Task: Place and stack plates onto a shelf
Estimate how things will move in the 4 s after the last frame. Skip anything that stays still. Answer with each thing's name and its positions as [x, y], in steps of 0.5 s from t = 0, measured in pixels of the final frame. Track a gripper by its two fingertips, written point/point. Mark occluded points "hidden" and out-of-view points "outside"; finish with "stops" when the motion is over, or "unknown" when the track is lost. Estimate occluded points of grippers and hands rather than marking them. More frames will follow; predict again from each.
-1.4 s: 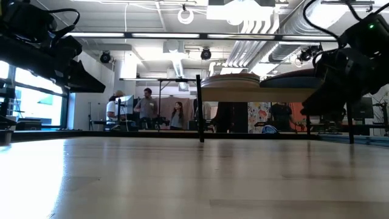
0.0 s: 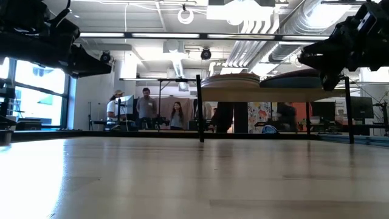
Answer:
robot's left gripper: [111, 72]/[112, 70] [112, 75]/[112, 73] [110, 86]/[110, 84] [108, 63]/[107, 60] [105, 52]/[101, 48] stops

